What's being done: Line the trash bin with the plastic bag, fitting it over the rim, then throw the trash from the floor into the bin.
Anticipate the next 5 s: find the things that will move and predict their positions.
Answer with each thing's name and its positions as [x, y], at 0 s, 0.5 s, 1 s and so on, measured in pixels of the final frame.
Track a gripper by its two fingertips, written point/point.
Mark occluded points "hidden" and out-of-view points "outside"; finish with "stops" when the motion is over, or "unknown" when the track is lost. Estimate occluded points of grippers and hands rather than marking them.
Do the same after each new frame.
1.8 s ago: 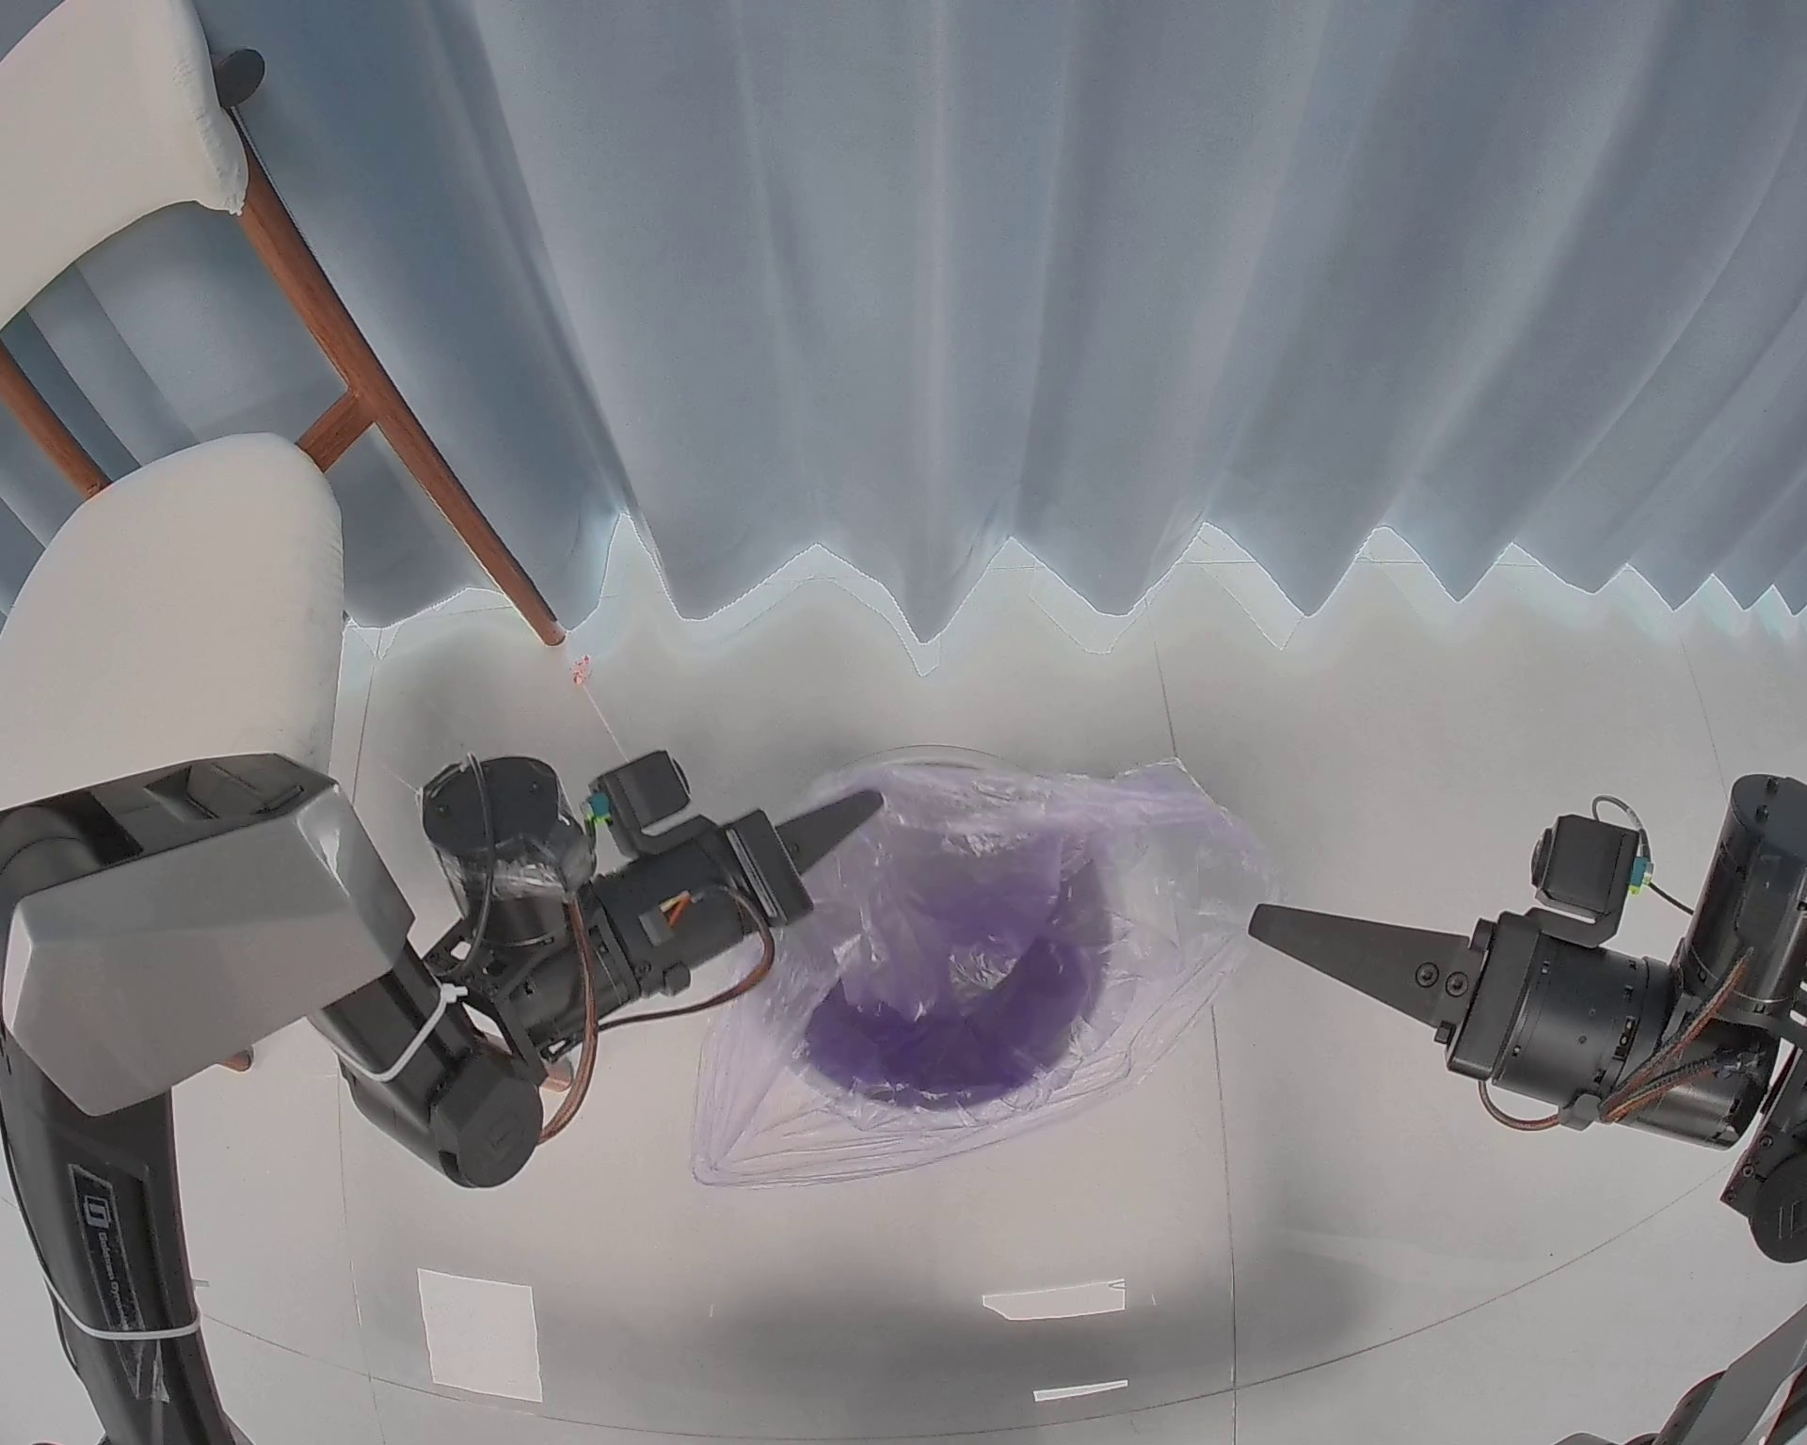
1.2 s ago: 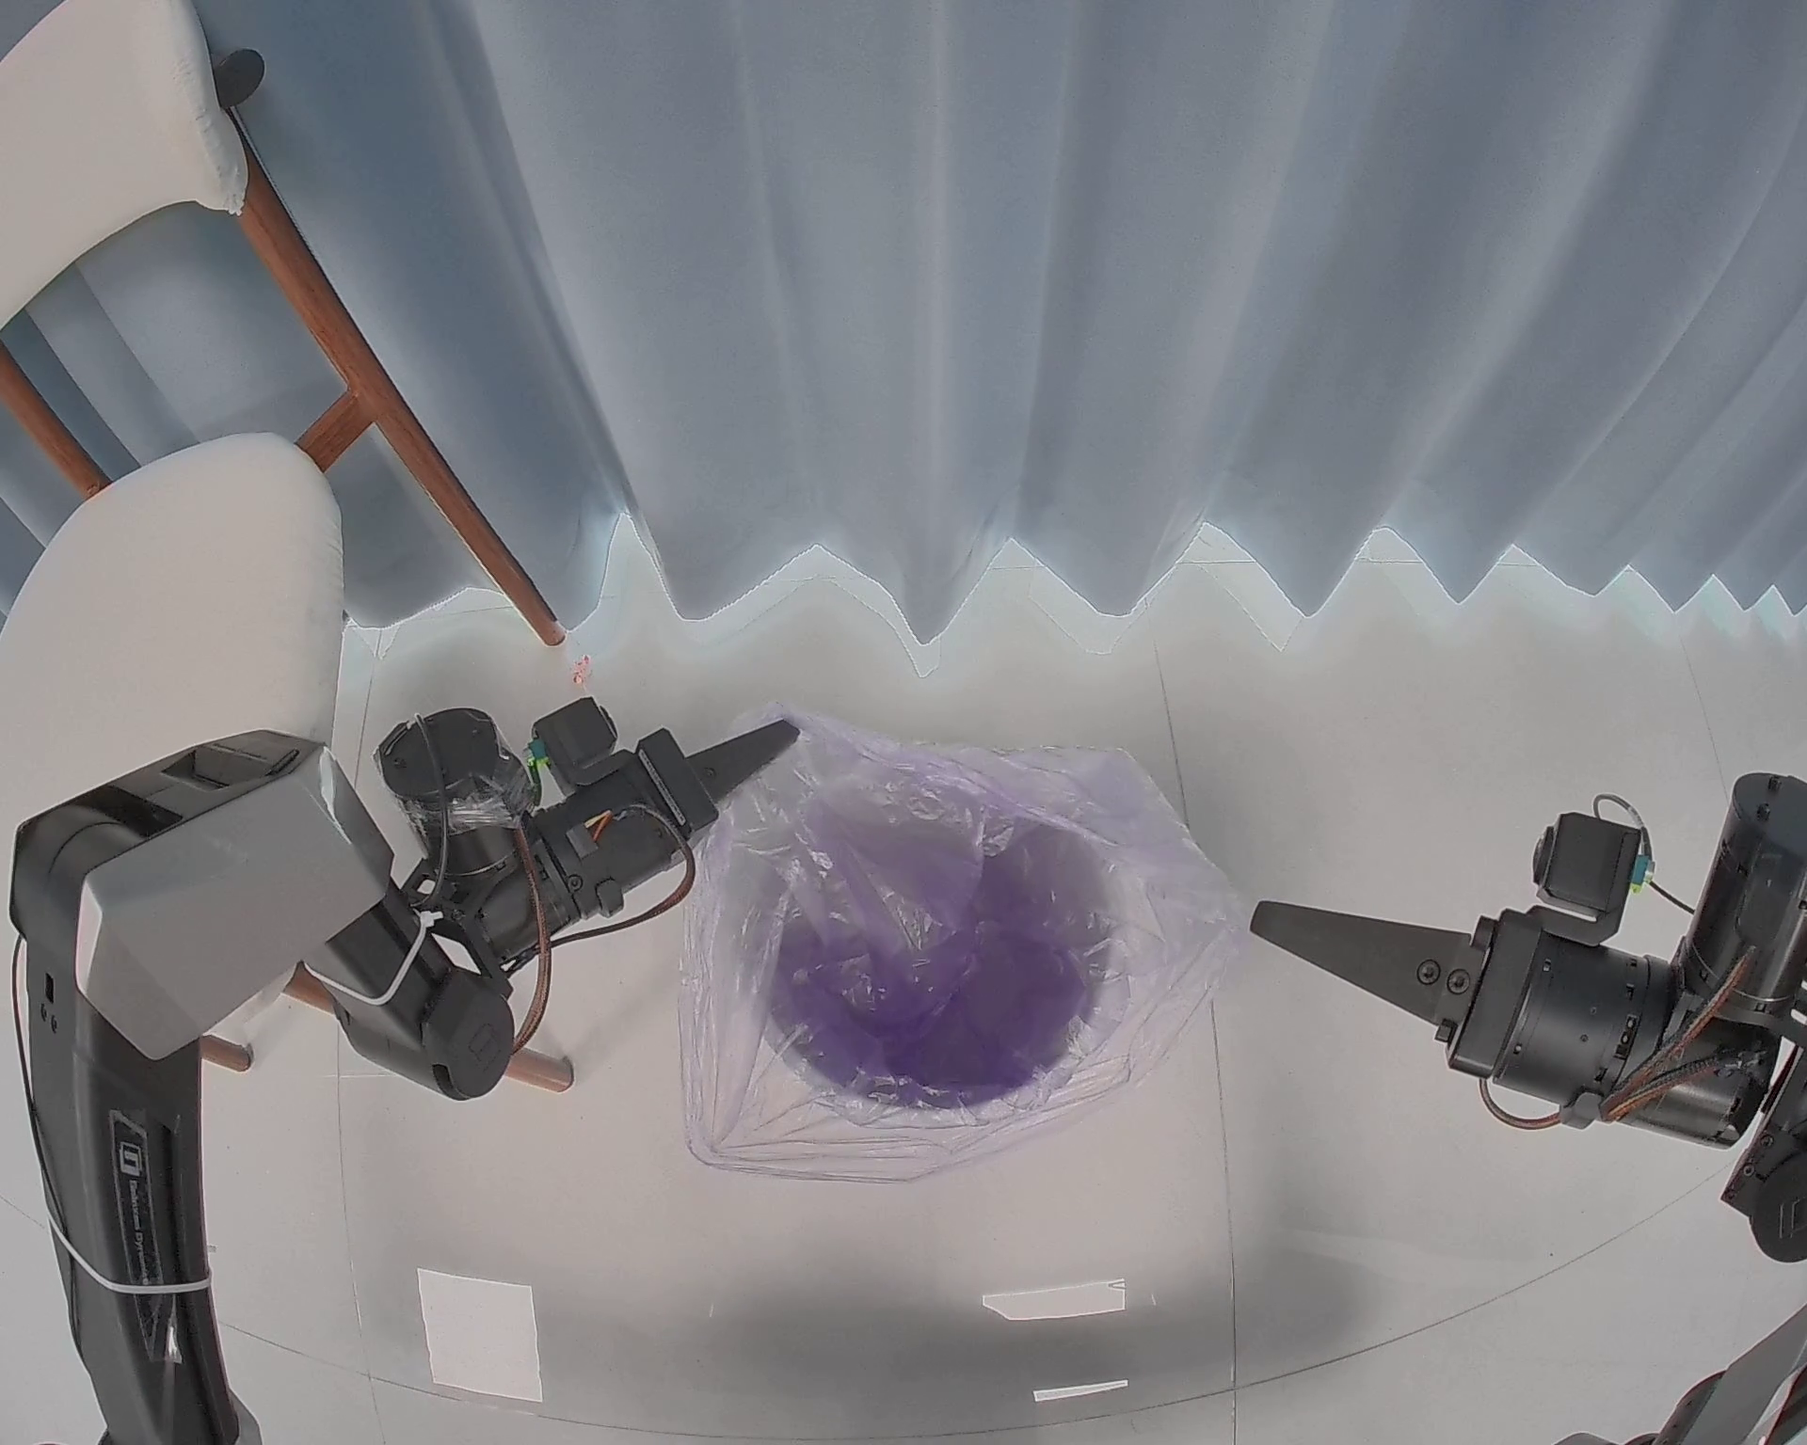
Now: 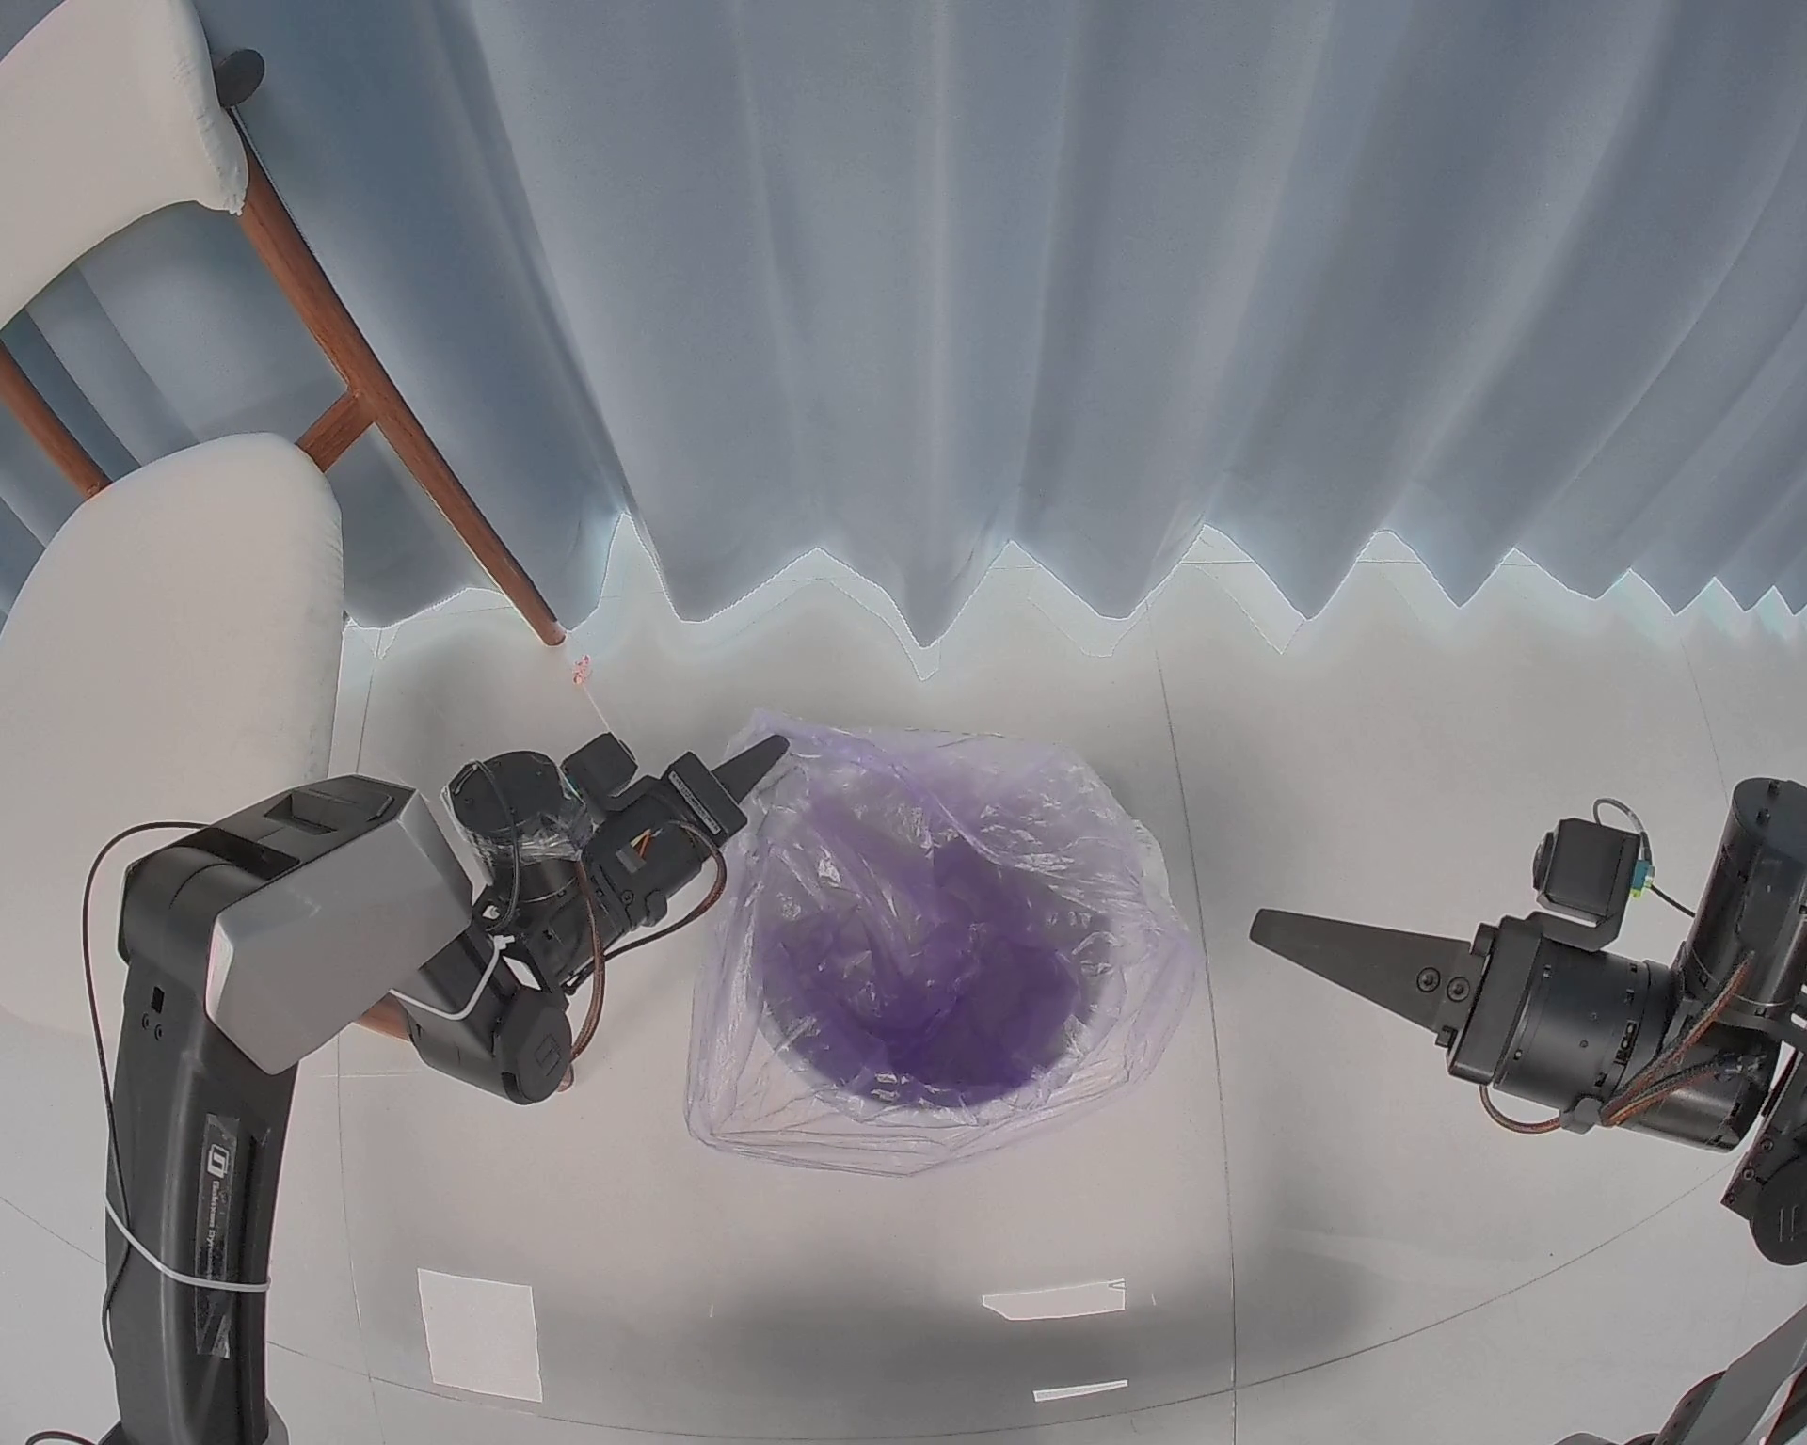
purple plastic bag: [932, 948] [926, 951] [922, 951] [925, 955] [933, 960] [935, 960] [935, 960] [929, 962] [915, 966] stops
robot's left gripper: [776, 748]/[779, 745] [778, 775]/[781, 772] [775, 788]/[777, 785] [757, 815]/[759, 811] [767, 856]/[797, 812] [660, 799]/[704, 725] [642, 721]/[703, 657] [572, 514]/[622, 437] [514, 436]/[548, 378] [454, 364]/[457, 297] [443, 351]/[431, 281]
robot's right gripper: [1266, 937]/[1311, 952] [1266, 941]/[1311, 955] [1266, 941]/[1312, 955] [1267, 942]/[1312, 954] [1259, 961]/[1307, 966] [1253, 981]/[1304, 977] [1235, 1006]/[1293, 998] [1157, 1092]/[1250, 1035] [1101, 1003]/[1211, 931] [1065, 871]/[1178, 821] [1017, 901]/[1128, 849]

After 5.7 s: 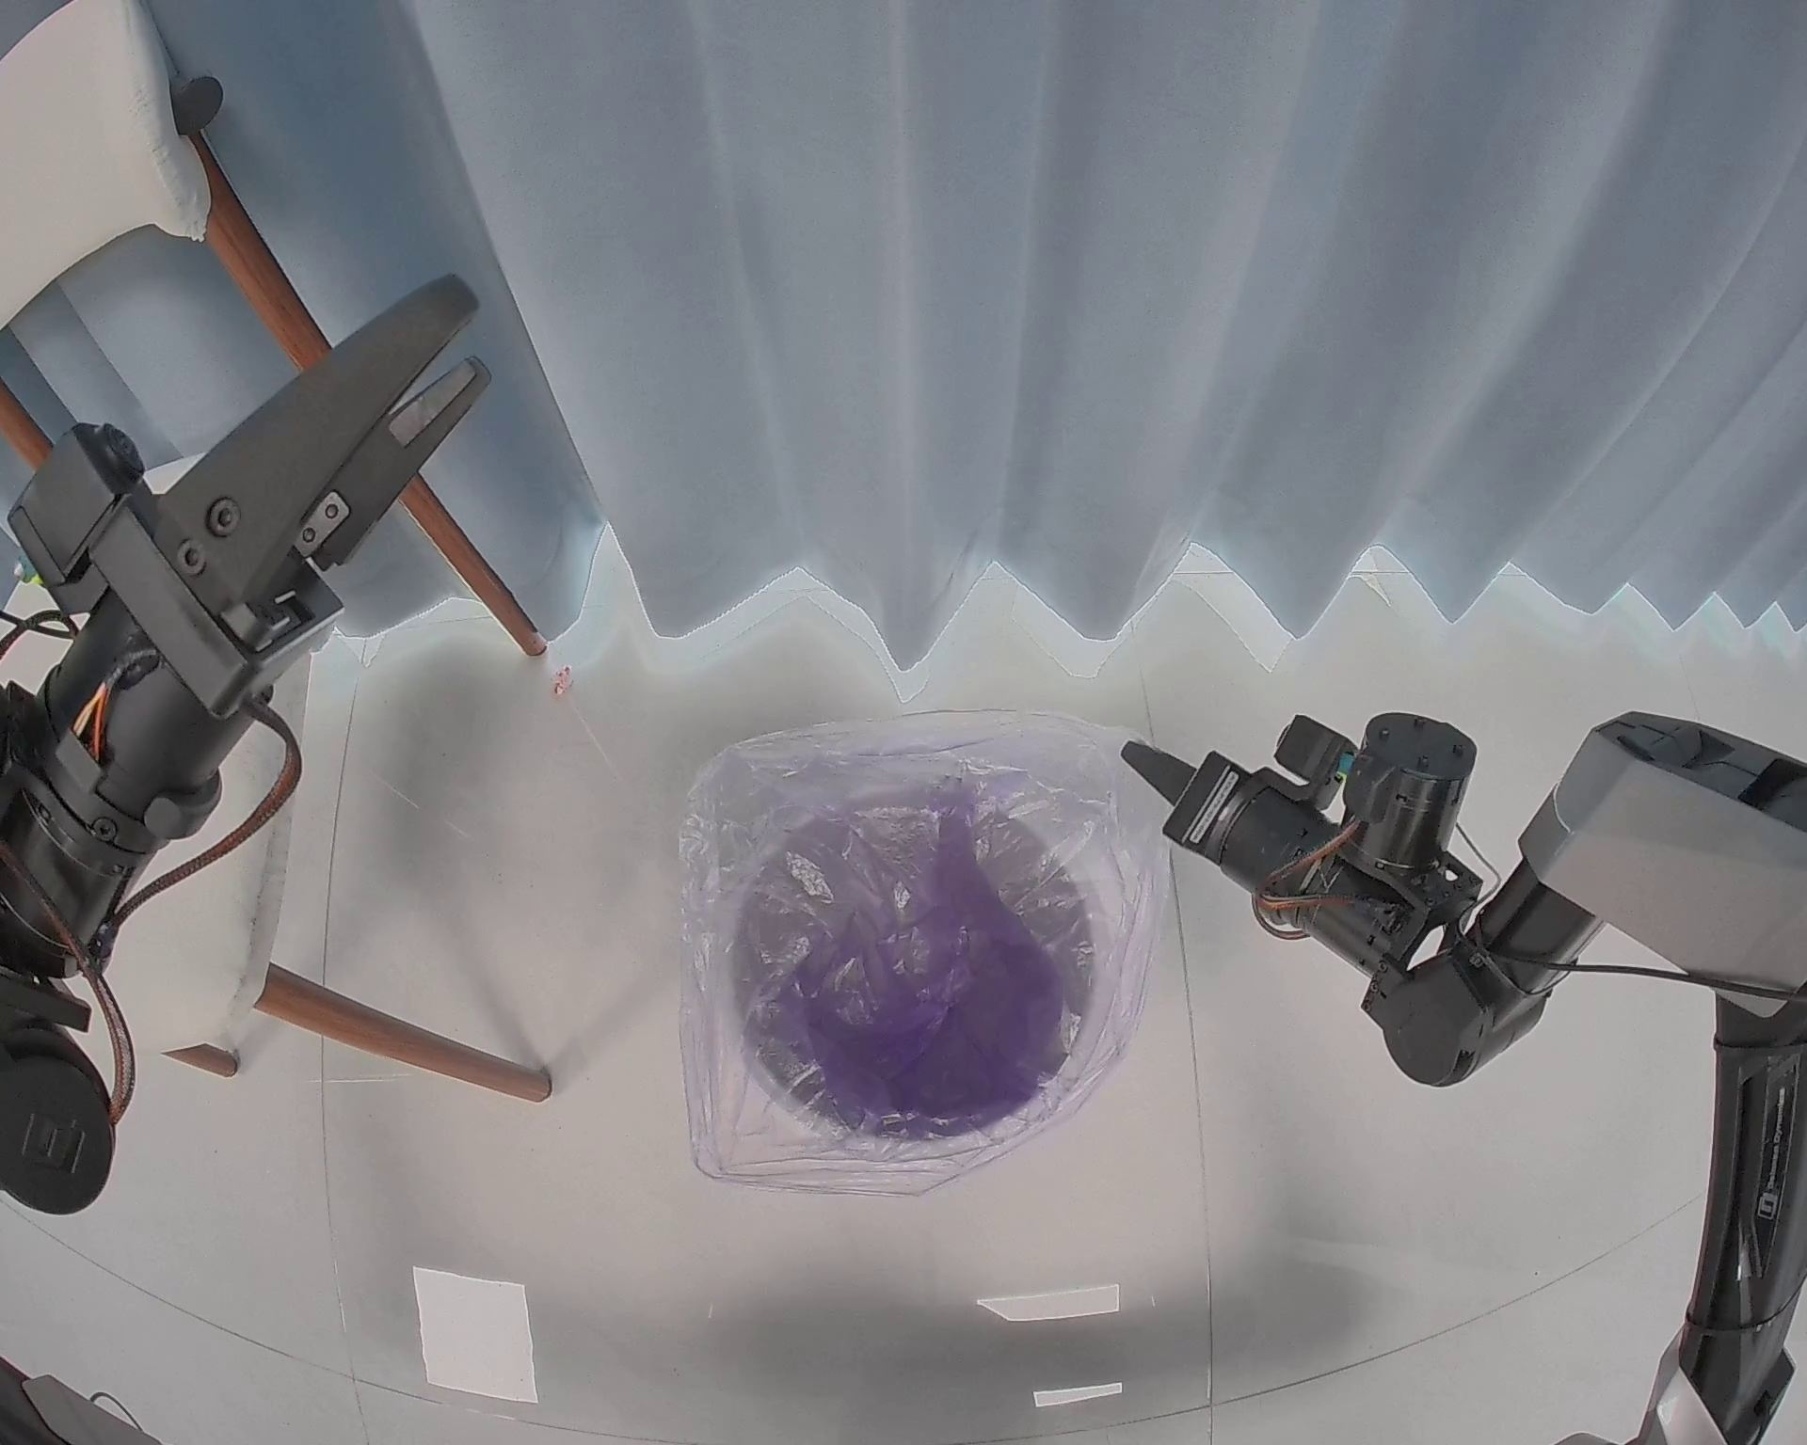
robot's left gripper: [468, 369]/[447, 300] [478, 384]/[459, 320] [488, 407]/[475, 347] [501, 422]/[489, 365] [519, 437]/[514, 382] [592, 506]/[625, 440] [730, 642]/[858, 612] [705, 709]/[832, 694] [674, 794]/[802, 789] [708, 811]/[743, 810] [744, 783]/[748, 780]
robot's right gripper: [1133, 758]/[1137, 760] [1129, 732]/[1132, 737] [1099, 765]/[1102, 769] [1089, 819]/[1092, 823] [1080, 818]/[1101, 847] [1149, 708]/[1195, 803] [1327, 523]/[1350, 636] [1373, 447]/[1375, 580] [1365, 450]/[1363, 587] stops

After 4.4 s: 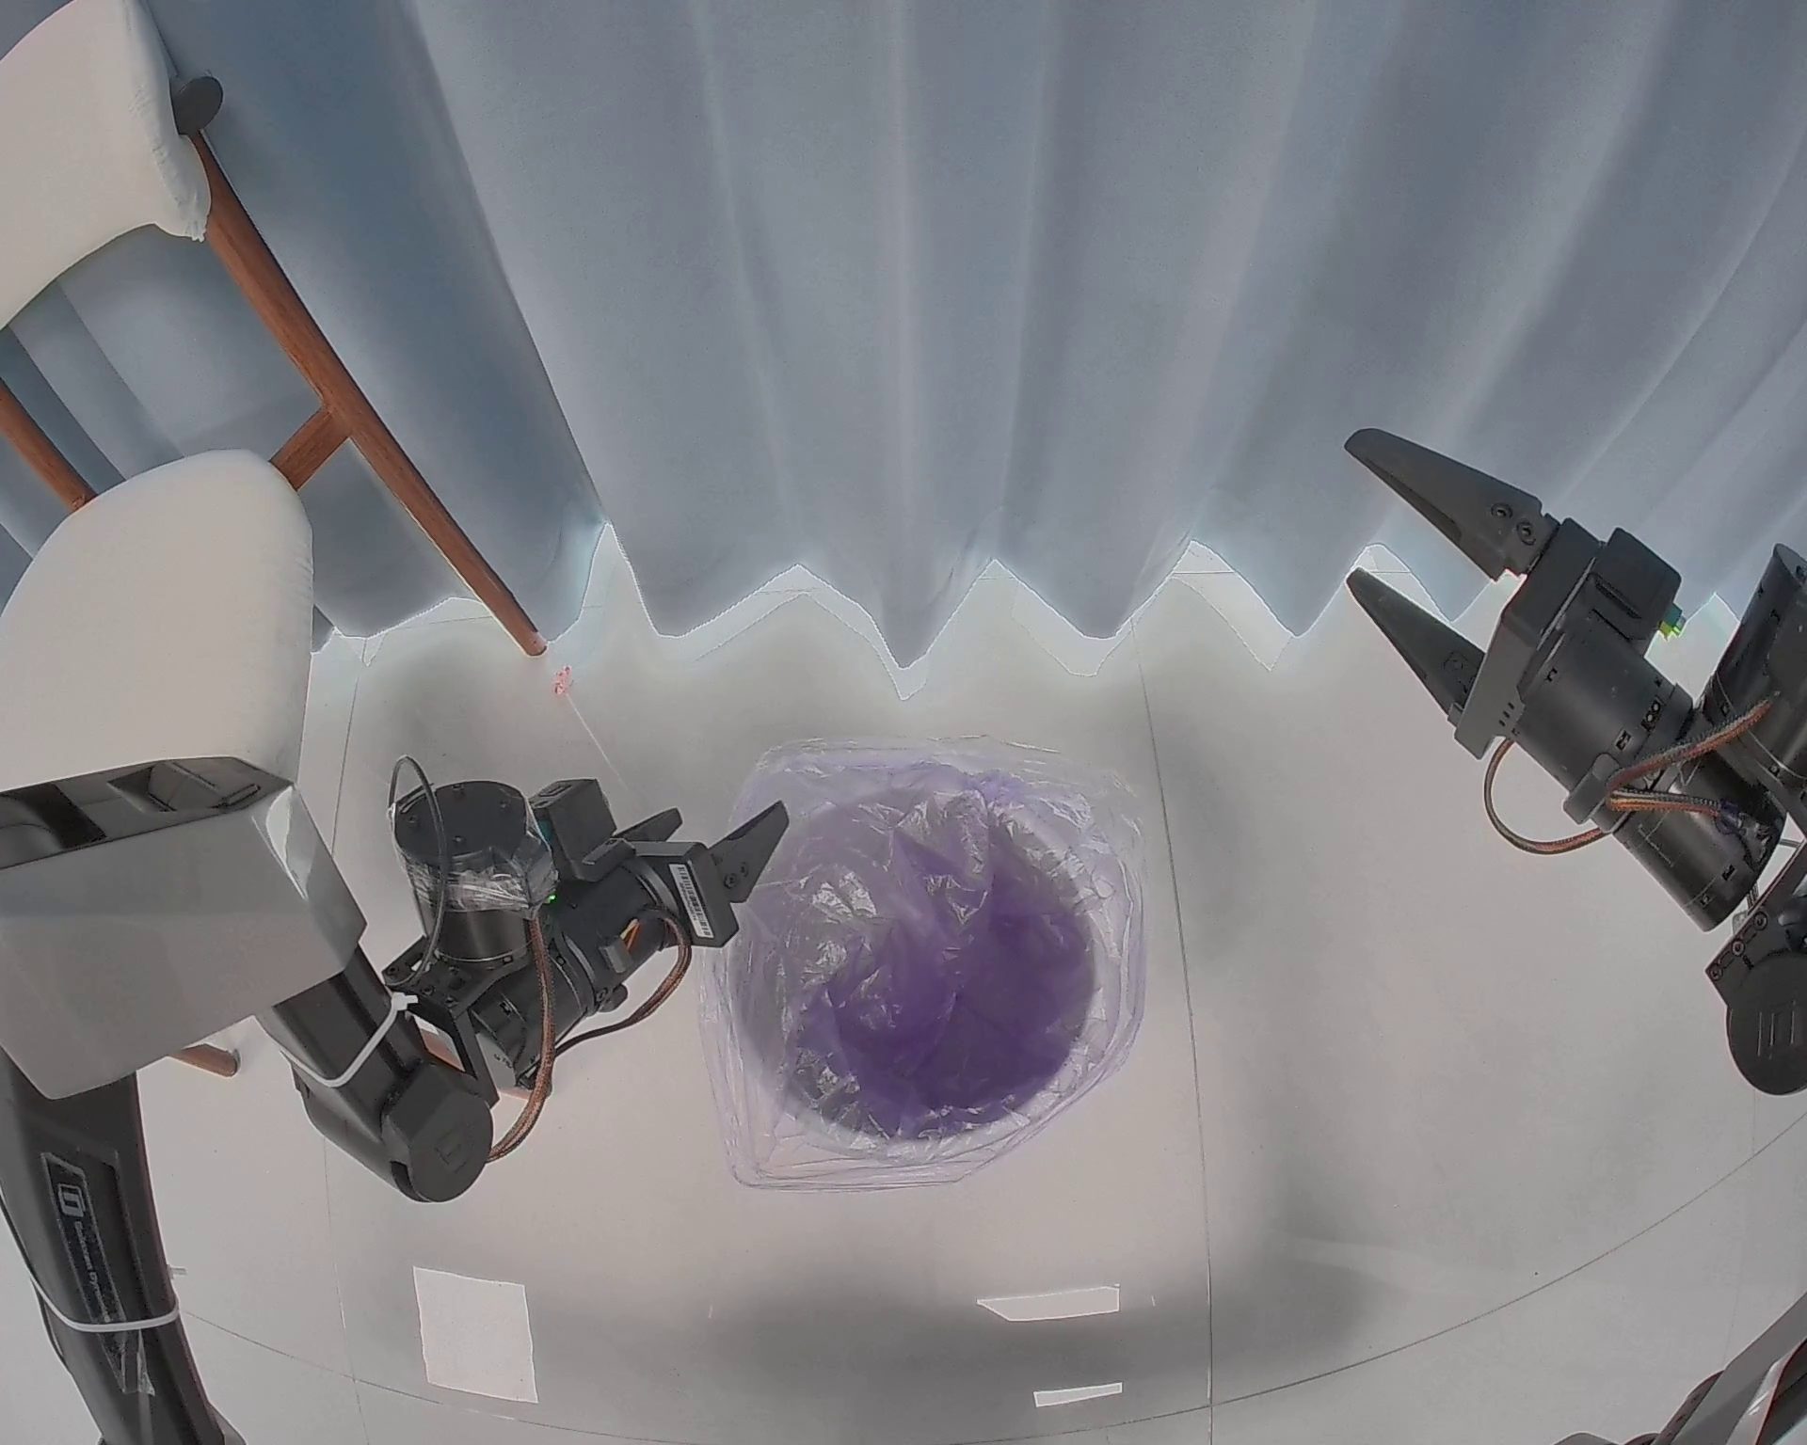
purple plastic bag: [918, 960] [927, 950] [929, 948] [920, 944] [917, 944] [920, 948] [920, 921] [920, 840] [920, 816] stops
crumpled white tissue: [1095, 892] [1095, 892] [1095, 892] [1095, 892] [1095, 892] [1095, 892] [1095, 874] [1095, 815] [1095, 798] stops
robot's left gripper: [677, 817]/[776, 813] [731, 780]/[737, 778] [749, 794]/[753, 790] [724, 831]/[727, 826] [722, 841]/[725, 836] [649, 869]/[697, 789] [618, 933]/[674, 844] [692, 1075]/[762, 1002] [732, 1049]/[803, 979] [734, 1003]/[798, 933] [752, 996]/[778, 972]
robot's right gripper: [1360, 456]/[1358, 592] [1362, 453]/[1360, 589] [1358, 457]/[1357, 593] [1352, 465]/[1353, 600] [1352, 468]/[1353, 602] [1356, 466]/[1356, 600] [1377, 440]/[1371, 578] [1376, 446]/[1371, 583] [1369, 460]/[1363, 596] [1380, 447]/[1370, 585] [1413, 420]/[1389, 563]

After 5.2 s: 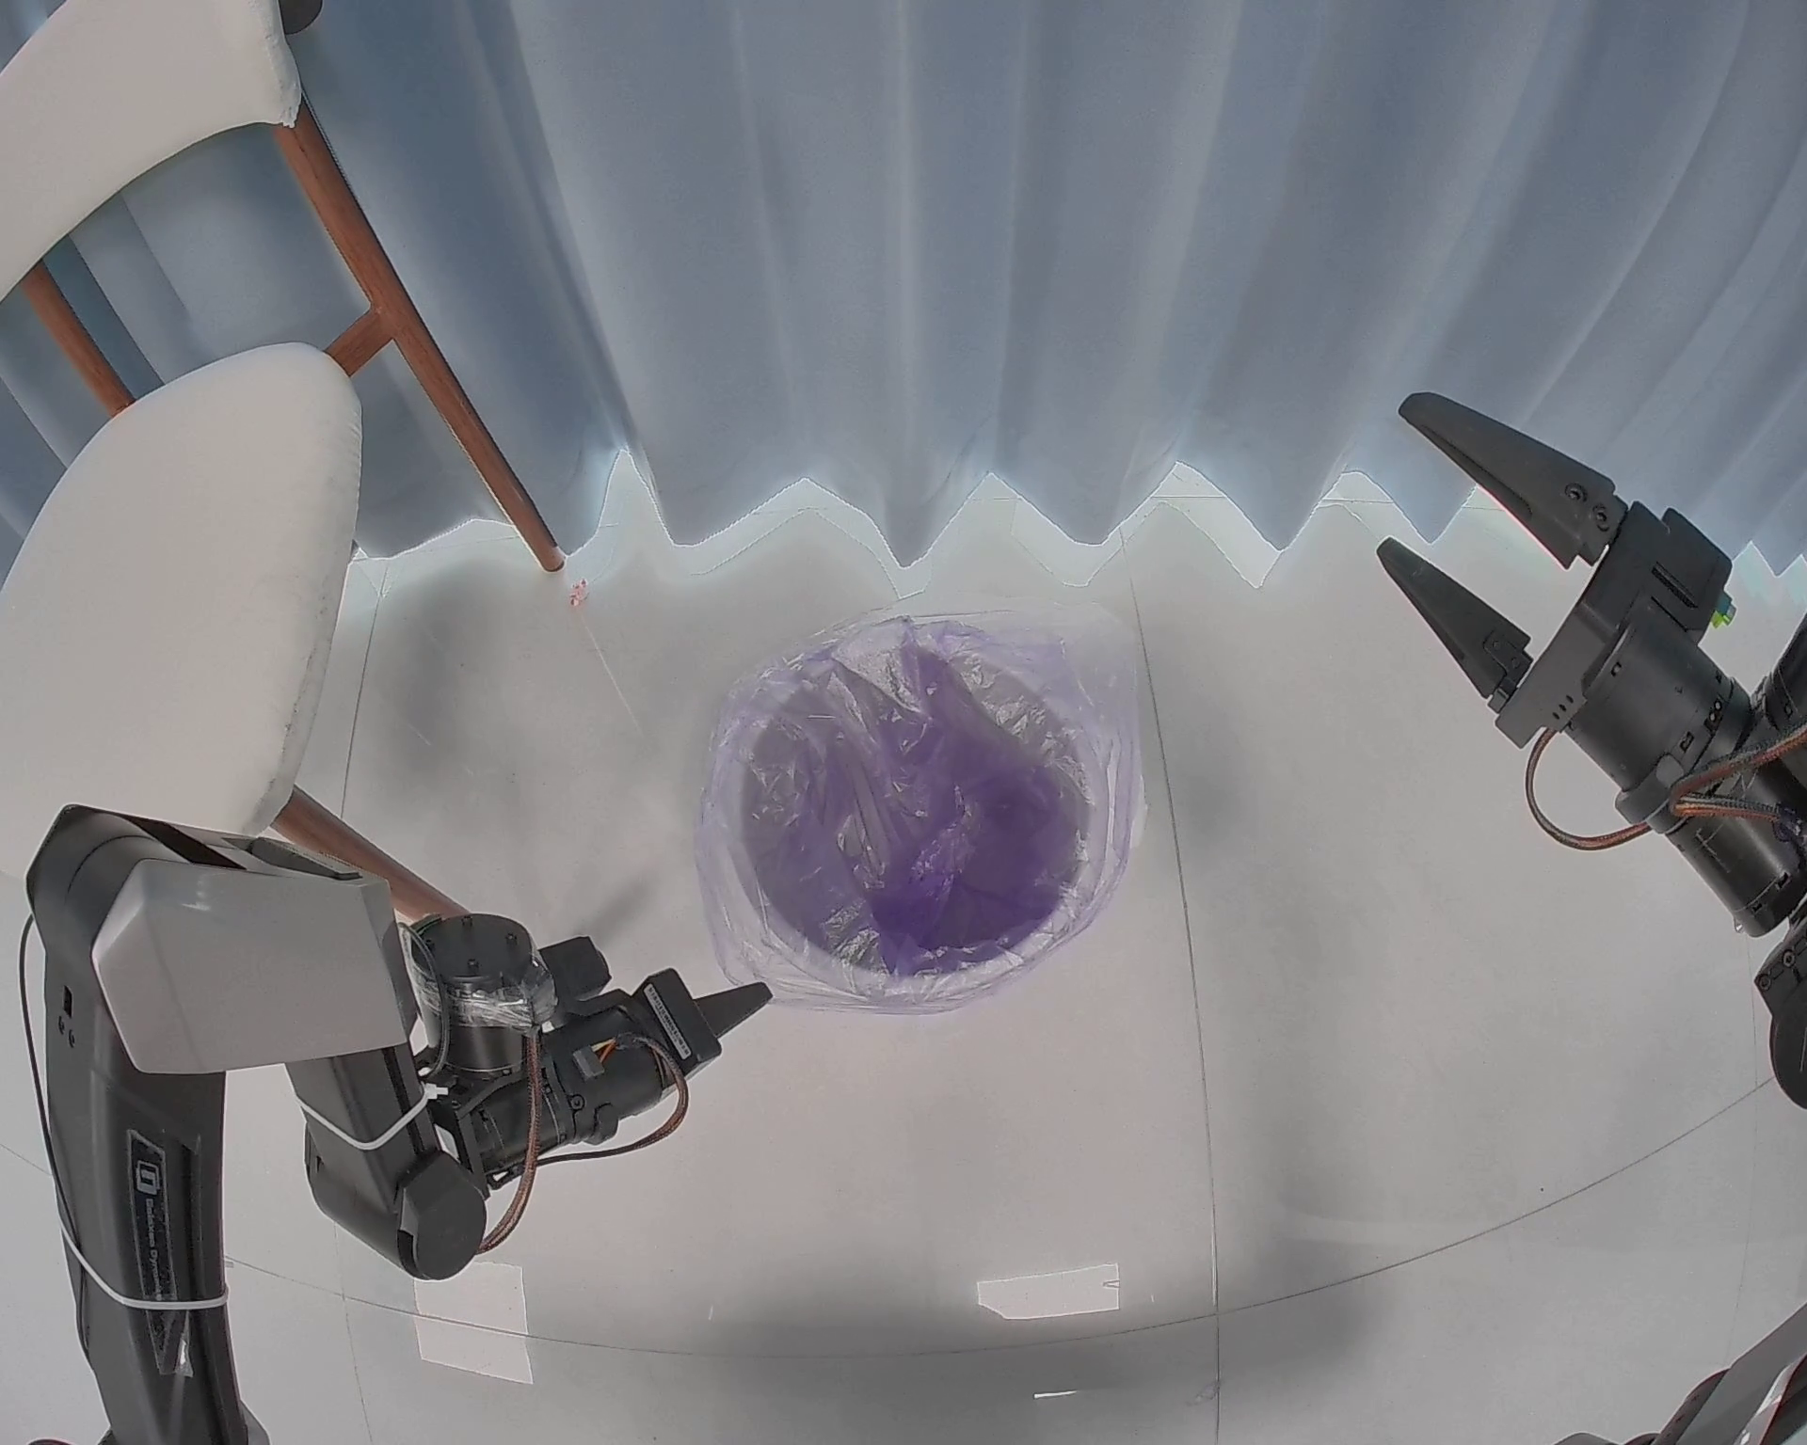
purple plastic bag: [920, 810] [920, 811] [920, 812] [920, 809] [924, 802] [892, 808] [834, 825] [777, 841] [765, 883] [765, 932] [764, 951]
crumpled white tissue: [1095, 793] [1095, 793] [1095, 793] [1095, 793] [1095, 793] [1070, 800] [1028, 812] [985, 825] [978, 851] [979, 880] [985, 889]
robot's left gripper: [759, 997]/[763, 994] [752, 1024]/[755, 1022] [749, 1022]/[753, 1019] [715, 1051]/[788, 991] [649, 815]/[712, 733] [458, 516]/[454, 411] [294, 427]/[243, 335] [233, 521]/[183, 449] [201, 493]/[143, 424] [192, 490]/[140, 419] [186, 498]/[133, 431]
robot's right gripper: [1414, 421]/[1389, 564] [1414, 426]/[1389, 569] [1393, 464]/[1375, 596] [1366, 499]/[1355, 626] [1321, 584]/[1341, 696] [1252, 697]/[1338, 763] [1194, 794]/[1298, 830] [1067, 888]/[1176, 891] [995, 880]/[1101, 880] [951, 890]/[1055, 888] [954, 926]/[1024, 923]

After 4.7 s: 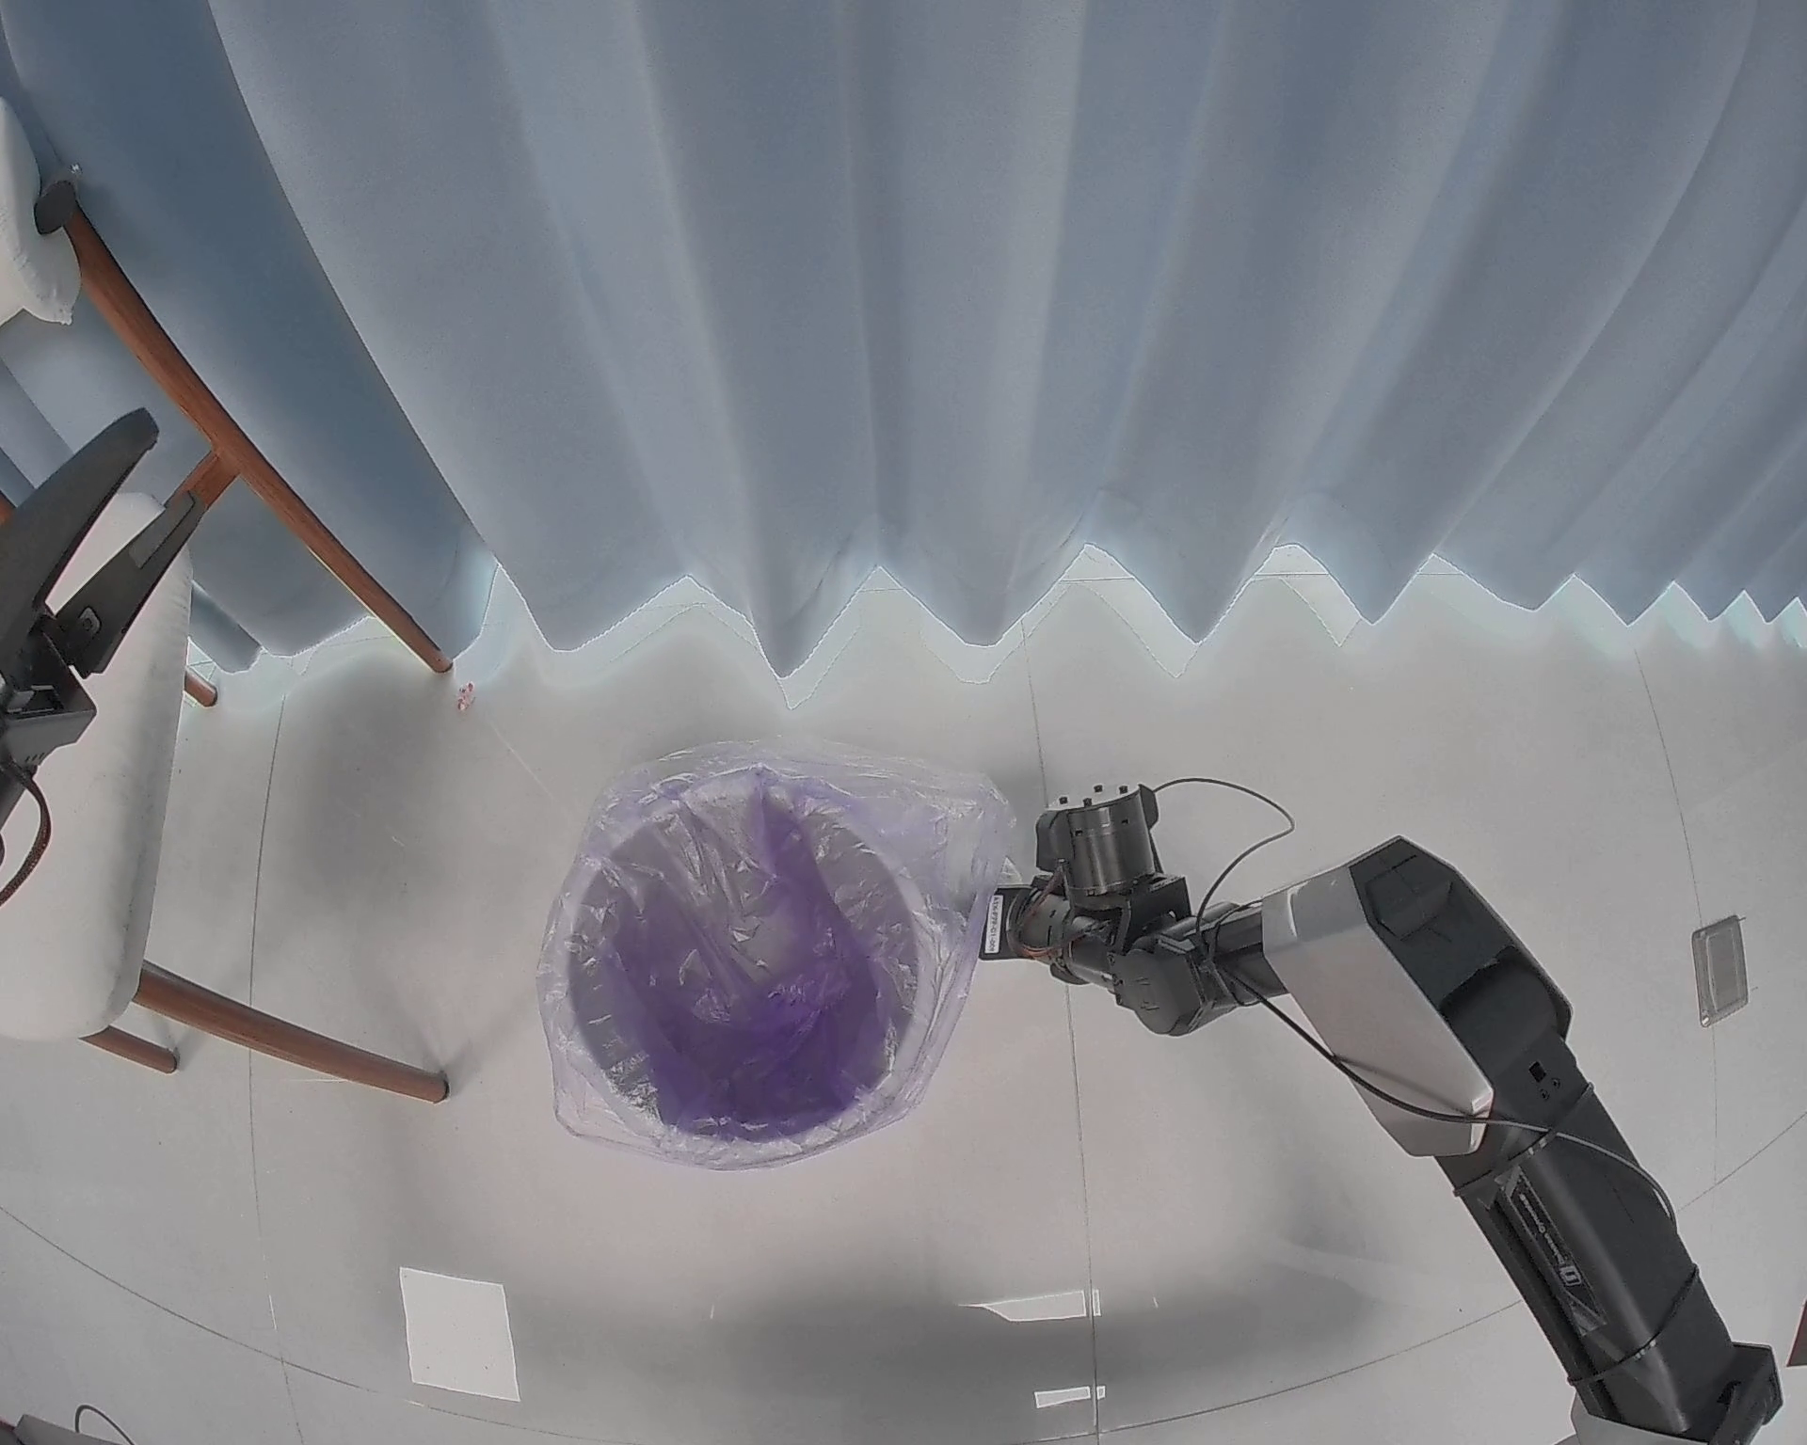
purple plastic bag: [765, 951] [763, 951] [762, 951] [762, 951] [775, 946] [853, 925] [982, 916] [1049, 883] [1071, 869] stops
crumpled white tissue: [980, 892] [989, 887] [1111, 800] [1069, 754] [876, 807] [853, 852] [951, 858] [1034, 846] [1040, 866] [1022, 883] [1022, 883]
robot's left gripper: [187, 498]/[136, 429] [189, 504]/[136, 438] [192, 506]/[137, 440] [193, 489]/[131, 422] [158, 468]/[28, 374] [131, 455]/outside [133, 465]/outside [141, 477]/outside [143, 493]/outside [117, 570]/outside [116, 930]/[36, 1120]
robot's right gripper: [941, 906]/[1044, 903] [992, 918]/[1005, 918] [1137, 823]/[1152, 825] [1129, 716]/[1147, 716] [890, 809]/[910, 803] [873, 870]/[892, 864] [1003, 874]/[1020, 867] [1101, 852]/[1118, 847] [1068, 852]/[1184, 820] [1267, 706]/[1390, 698] [1597, 841]/[1695, 819]

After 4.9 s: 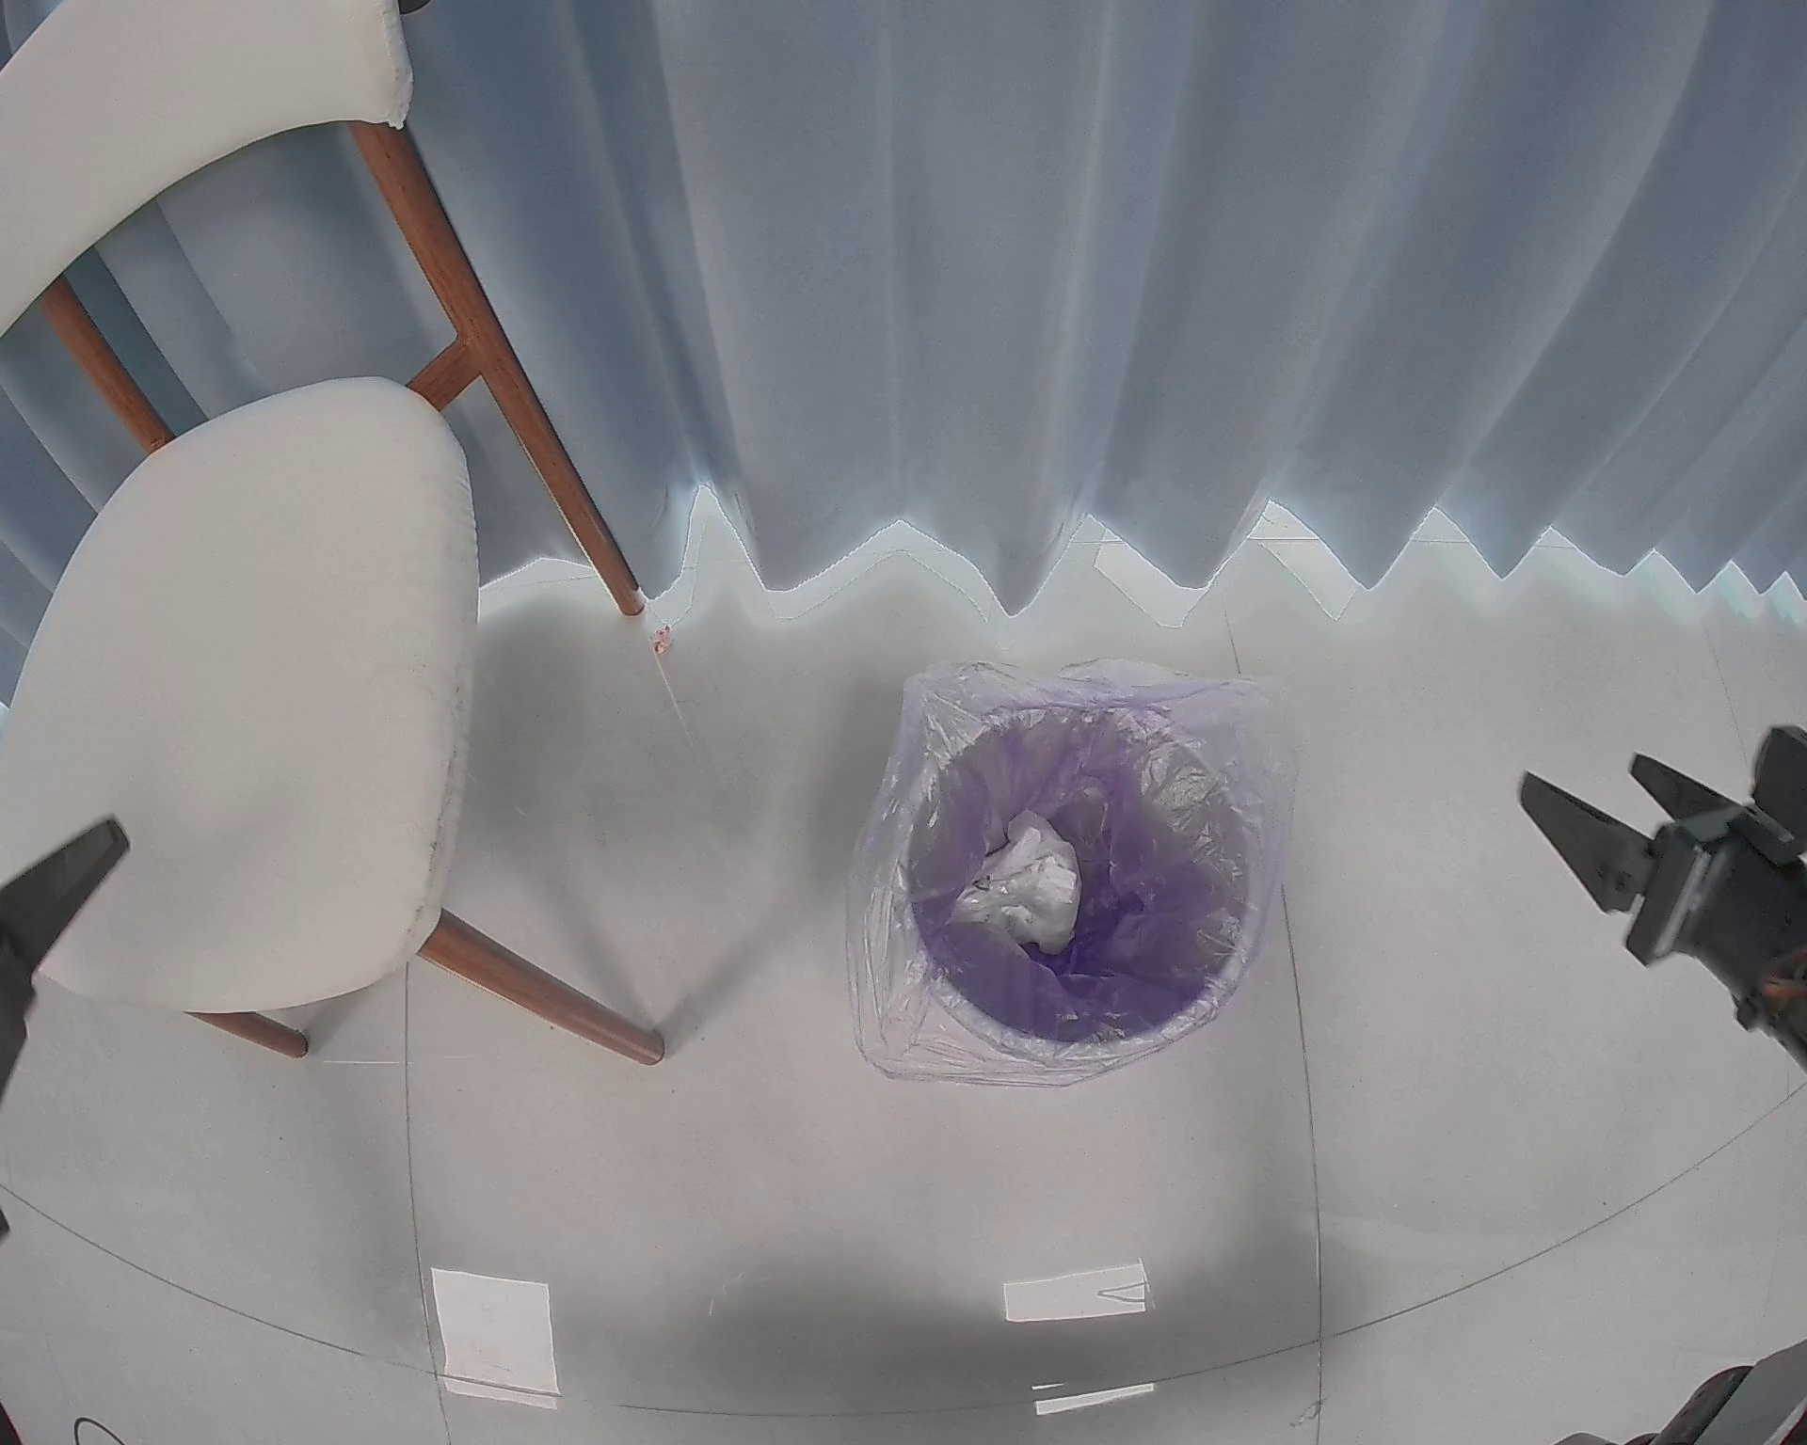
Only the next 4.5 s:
purple plastic bag: [1067, 869] [1067, 869] [1070, 903] [1073, 969] stops
crumpled white tissue: [1022, 883] [1022, 883] [1022, 912] [1024, 966] stops
robot's left gripper: [106, 831]/[4, 976] [325, 1421]/outside outside outside [220, 1272]/outside [87, 1191]/[226, 1268] [112, 1211]/[252, 1307] outside/[109, 1214] [93, 1218]/[224, 1291] [93, 1219]/[224, 1291]
robot's right gripper: [1534, 795]/[1638, 780] [1705, 1103]/[1792, 1048] [1668, 1223]/[1767, 1153] [1671, 1221]/[1770, 1154] [1683, 1209]/[1782, 1151] [1674, 1217]/[1776, 1152] [1663, 1231]/[1766, 1153] [1700, 1194]/[1800, 1145] [1706, 1201]/[1801, 1145] [1700, 1210]/[1799, 1143]

